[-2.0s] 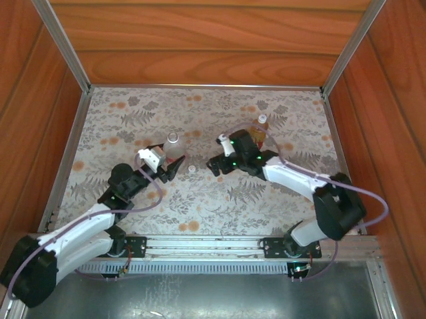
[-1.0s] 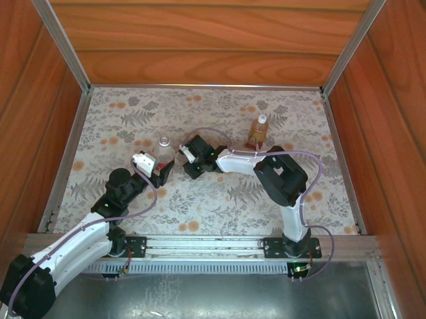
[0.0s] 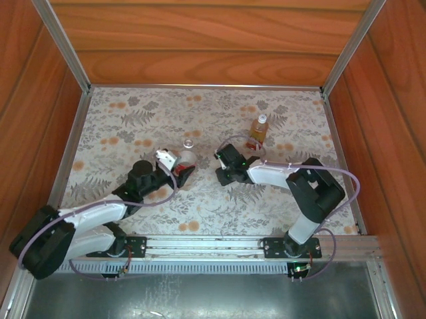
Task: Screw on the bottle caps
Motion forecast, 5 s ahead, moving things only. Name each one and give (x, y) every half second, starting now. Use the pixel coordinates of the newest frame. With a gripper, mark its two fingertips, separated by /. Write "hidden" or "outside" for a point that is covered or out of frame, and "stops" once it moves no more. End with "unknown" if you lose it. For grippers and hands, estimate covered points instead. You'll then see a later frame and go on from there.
clear plastic bottle with red label: (187, 163) (199, 161) (201, 161) (201, 161) (201, 161) (201, 161) (201, 161) (202, 161) (205, 161) stops
robot's left gripper: (183, 156)/(194, 167) (198, 152)/(208, 164) (198, 153)/(208, 165) (199, 153)/(209, 165) (199, 153)/(209, 165) (199, 153)/(209, 165) (199, 153)/(209, 165) (200, 153)/(210, 165) (203, 153)/(212, 166) (205, 153)/(214, 166) (206, 153)/(216, 167)
robot's right gripper: (220, 175)/(227, 172) (228, 175)/(237, 172) (227, 172)/(239, 169) (228, 174)/(238, 171) (229, 174)/(237, 172) (229, 175)/(237, 172) (229, 174)/(236, 172) (230, 173)/(237, 171) (233, 170)/(240, 168) (233, 156)/(240, 153) (228, 140)/(237, 136)

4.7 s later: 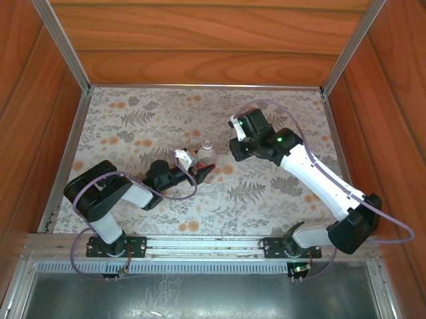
robot's right gripper: (231, 148)/(239, 145) (224, 137)/(232, 133) (210, 137)/(218, 131) (207, 144)/(214, 138) stops

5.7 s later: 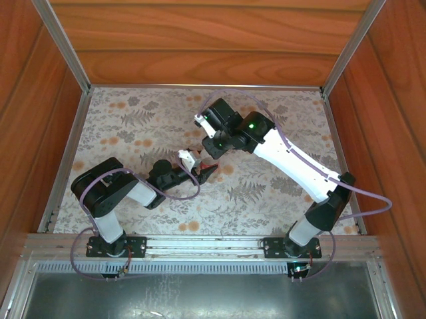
robot's right gripper: (208, 146)/(214, 141) (206, 145)/(212, 139) (206, 145)/(212, 140) (206, 145)/(213, 140) (206, 145)/(214, 139) (205, 146)/(216, 138) (203, 147)/(218, 135) (208, 135)/(220, 129) (210, 138)/(217, 135) stops

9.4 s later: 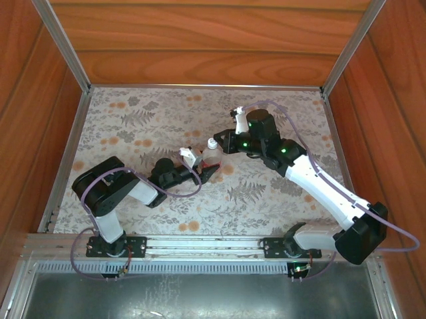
white bottle cap: (212, 143) (212, 142) (211, 142) (212, 143) (211, 142) (213, 148) (213, 152) (214, 151) (214, 149) (214, 146) (212, 142)
robot's left gripper: (210, 153)/(219, 166) (210, 153)/(219, 166) (210, 153)/(219, 166) (210, 153)/(219, 166) (210, 153)/(219, 166) (211, 157)/(219, 171) (213, 161)/(218, 176) (215, 161)/(220, 177) (215, 161)/(220, 176) (205, 153)/(215, 165) (204, 152)/(214, 165)
robot's right gripper: (214, 137)/(217, 137) (214, 139)/(219, 139) (210, 137)/(217, 137) (212, 138)/(215, 138) (216, 148)/(221, 147) (212, 145)/(223, 130) (215, 162)/(216, 144) (213, 161)/(212, 149) (212, 158)/(213, 150) (208, 145)/(214, 141) (209, 148)/(221, 143)

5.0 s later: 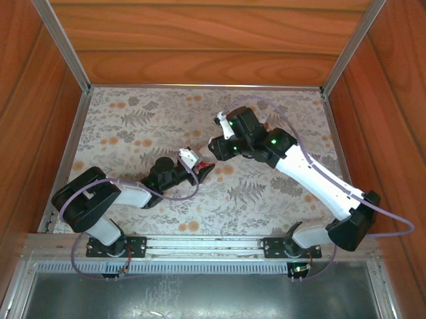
clear plastic bottle with red label: (207, 160) (208, 163) (208, 165) (208, 167) (207, 169) (205, 168) (204, 162) (204, 156) (198, 169) (196, 177) (197, 177)
white bottle cap: (212, 142) (214, 146) (216, 150) (216, 152) (216, 155) (215, 154) (217, 150) (222, 150) (216, 162) (215, 171) (216, 171)
robot's left gripper: (204, 152)/(214, 165) (205, 153)/(214, 166) (209, 160)/(215, 175) (210, 163)/(214, 179) (209, 164)/(214, 180) (209, 164)/(213, 179) (200, 152)/(210, 166) (201, 149)/(210, 163) (198, 161)/(204, 177) (198, 170)/(202, 187) (200, 169)/(203, 186)
robot's right gripper: (209, 148)/(221, 143) (209, 157)/(225, 141) (218, 156)/(223, 138) (219, 160)/(220, 146) (218, 160)/(218, 151) (216, 160)/(216, 153) (215, 150)/(220, 146) (217, 147)/(228, 146) (223, 169)/(225, 150) (219, 176)/(216, 161) (218, 178)/(215, 166)

